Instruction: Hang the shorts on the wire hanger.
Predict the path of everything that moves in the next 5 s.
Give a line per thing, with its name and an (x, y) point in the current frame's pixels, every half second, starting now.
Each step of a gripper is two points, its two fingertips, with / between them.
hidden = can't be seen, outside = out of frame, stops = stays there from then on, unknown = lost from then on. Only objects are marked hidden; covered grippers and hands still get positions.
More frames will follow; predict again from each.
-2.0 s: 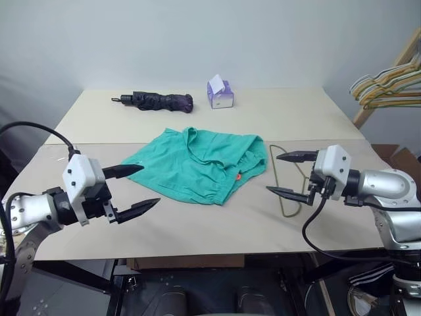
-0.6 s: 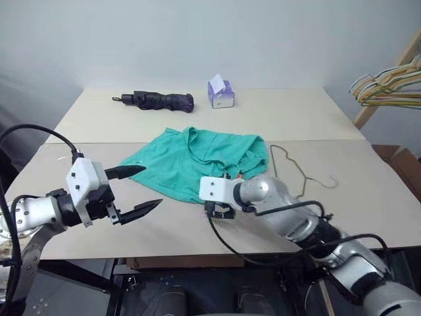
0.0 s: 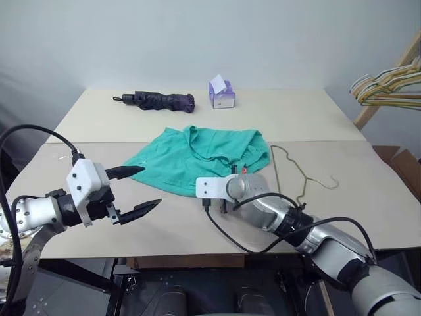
turquoise shorts: (201, 161) (205, 163) (209, 165) (212, 163) (210, 180) (210, 161) (201, 56) (203, 124) (201, 166) (198, 187) (197, 199)
olive green wire hanger: (293, 180) (293, 180) (293, 180) (293, 180) (291, 179) (290, 178) (289, 176) (279, 175) (277, 175) (282, 177) (285, 178)
left gripper: (145, 169)/(162, 199) (145, 174)/(159, 203) (147, 174)/(152, 201) (162, 177)/(162, 180) (149, 197)/(149, 201) (151, 167)/(151, 171) (136, 56)/(135, 60) (149, 136)/(149, 140) (150, 197)/(150, 202) (144, 231)/(145, 236) (139, 250)/(140, 256)
right gripper: (220, 188)/(220, 192) (238, 186)/(237, 190) (253, 180)/(253, 184) (256, 180)/(255, 184) (262, 201)/(262, 205) (263, 163)/(264, 167) (250, 46)/(250, 50) (252, 130)/(252, 134) (252, 179)/(253, 184) (254, 207)/(255, 212) (255, 226)/(255, 232)

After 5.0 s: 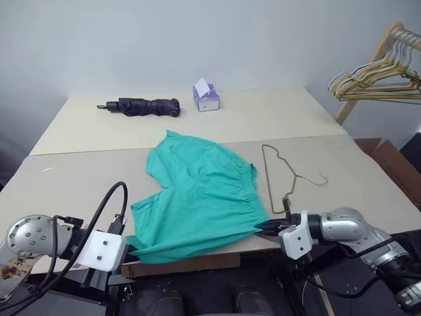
turquoise shorts: (197, 199) (197, 201) (194, 205) (193, 206) (195, 205) (193, 206) (195, 205) (186, 211) (184, 212) stops
olive green wire hanger: (285, 178) (289, 180) (288, 180) (287, 179) (289, 180) (289, 179) (304, 142) (262, 145) (255, 145) (249, 146) (244, 149)
left gripper: (139, 250)/(140, 256) (139, 237)/(136, 255) (149, 191)/(142, 233) (171, 164)/(174, 200) (184, 154)/(191, 187) (186, 156)/(193, 190) (191, 147)/(198, 181) (193, 127)/(203, 153) (199, 148)/(205, 164) (206, 168)/(208, 176) (205, 175)/(206, 179)
right gripper: (255, 226)/(255, 232) (256, 226)/(258, 241) (266, 212)/(269, 240) (288, 194)/(281, 214) (291, 188)/(280, 204) (293, 196)/(291, 199) (310, 181)/(308, 185) (298, 151)/(297, 155) (293, 147)/(292, 151) (287, 143)/(287, 147) (286, 142)/(285, 152)

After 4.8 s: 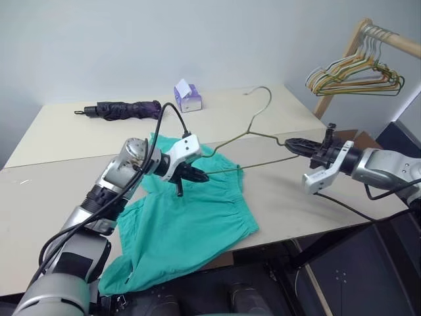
turquoise shorts: (181, 213) (184, 212) (187, 211) (189, 209) (189, 209) (189, 209) (190, 209) (191, 208) stops
olive green wire hanger: (246, 145) (241, 155) (239, 165) (242, 169) (243, 169) (276, 176) (283, 183) (290, 190) (295, 196) (289, 192) (283, 189)
left gripper: (209, 176)/(209, 180) (200, 174)/(201, 178) (195, 174)/(195, 178) (197, 177)/(197, 182) (197, 177)/(197, 182) (181, 136)/(188, 165) (182, 144)/(187, 174) (182, 152)/(185, 184) (183, 159)/(184, 192) stops
right gripper: (285, 141)/(285, 145) (288, 144)/(285, 163) (288, 155)/(285, 185) (276, 171)/(275, 185) (276, 182)/(275, 186) (297, 214)/(296, 218) (304, 225)/(302, 228) (310, 235)/(309, 239) (314, 243)/(312, 247) (310, 238)/(308, 242) (305, 233)/(304, 237)

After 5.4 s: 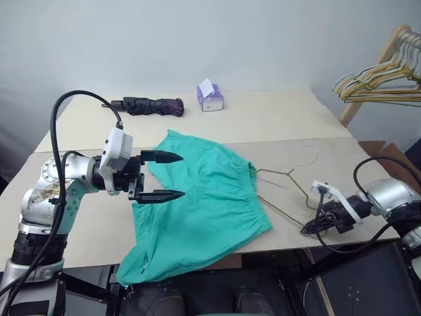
turquoise shorts: (194, 206) (195, 205) (196, 202) (199, 198) (193, 205) (189, 210) (188, 210) (186, 207) (185, 206) (192, 206) (203, 206)
olive green wire hanger: (278, 187) (269, 180) (263, 170) (258, 154) (232, 158) (225, 163) (224, 159) (220, 145) (220, 135) (217, 145) (211, 161)
left gripper: (184, 159)/(185, 193) (183, 157)/(185, 192) (182, 154)/(185, 189) (183, 143)/(184, 178) (185, 131)/(181, 164) (190, 150)/(185, 175) (186, 158)/(188, 167) (184, 158)/(184, 161) (184, 156)/(184, 160) (179, 162)/(179, 165) (171, 171)/(171, 174)
right gripper: (302, 228)/(301, 232) (290, 219)/(289, 223) (281, 207)/(280, 210) (283, 188)/(281, 191) (271, 180)/(270, 184) (268, 184)/(266, 188) (266, 179)/(264, 190) (270, 184)/(262, 202) (249, 190)/(244, 201) (242, 187)/(242, 191) (258, 181)/(258, 185)

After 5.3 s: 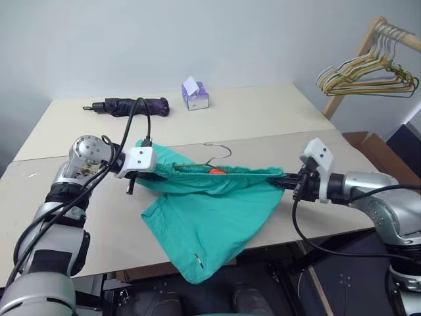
turquoise shorts: (209, 205) (214, 199) (224, 195) (221, 196) (219, 196) (218, 198) (230, 193) (259, 185) (323, 170) (366, 165) (372, 172)
olive green wire hanger: (208, 171) (212, 159) (223, 149) (223, 150) (224, 151) (224, 154) (253, 149) (310, 146) (377, 127) hidden hidden
left gripper: (166, 176)/(166, 180) (177, 171)/(176, 174) (185, 162)/(185, 165) (186, 163)/(186, 166) (186, 165)/(186, 168) (187, 168)/(187, 171) (185, 124)/(193, 153) (187, 76)/(205, 104) (210, 65)/(229, 89) (225, 56)/(244, 80) (226, 52)/(247, 79)
right gripper: (267, 178)/(267, 182) (268, 166)/(261, 179) (297, 135)/(282, 155) (279, 150)/(272, 164) (267, 160)/(265, 169) (264, 172)/(264, 176) (280, 185)/(280, 189) (309, 186)/(308, 190) (365, 162)/(365, 167) (401, 149)/(401, 154) (403, 151)/(403, 156)

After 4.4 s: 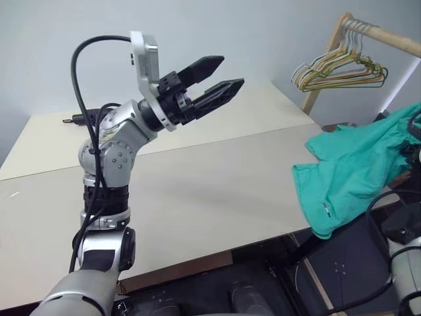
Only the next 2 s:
turquoise shorts: (365, 163) (371, 171) stops
left gripper: (224, 57)/(244, 80) (225, 53)/(246, 79) (222, 60)/(243, 87) (218, 70)/(238, 97) (205, 88)/(224, 112)
right gripper: (401, 149)/(401, 153) (403, 150)/(403, 156) (404, 150)/(402, 162) (405, 148)/(399, 169) (406, 146)/(396, 174)

